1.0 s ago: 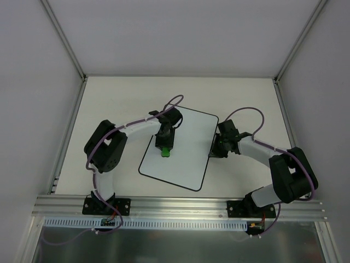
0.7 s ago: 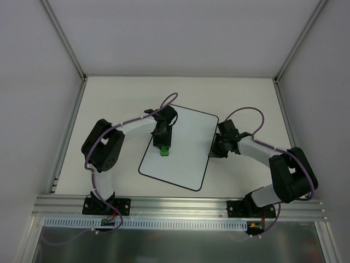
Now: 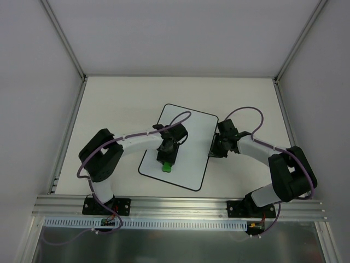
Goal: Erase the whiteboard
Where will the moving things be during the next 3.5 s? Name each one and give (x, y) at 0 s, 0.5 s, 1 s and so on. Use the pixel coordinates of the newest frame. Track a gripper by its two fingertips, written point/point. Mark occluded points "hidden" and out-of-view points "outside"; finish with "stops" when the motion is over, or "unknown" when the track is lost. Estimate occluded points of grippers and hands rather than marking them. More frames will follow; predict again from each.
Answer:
green bone-shaped eraser: (167, 166) (155, 157) (142, 147) (121, 136) (111, 132) stops
robot's left gripper: (166, 164)/(171, 165) (162, 161)/(167, 161) (141, 152)/(147, 151) (118, 133)/(123, 131) (110, 132)/(115, 130) (101, 131)/(117, 122) (77, 126)/(100, 120) (76, 146)/(100, 143)
robot's right gripper: (209, 155)/(209, 155) (209, 155)/(209, 155) (209, 154)/(214, 156) (217, 141)/(236, 145) (234, 142)/(255, 145) (241, 144)/(262, 146) (264, 143)/(289, 144) (280, 153)/(307, 155)

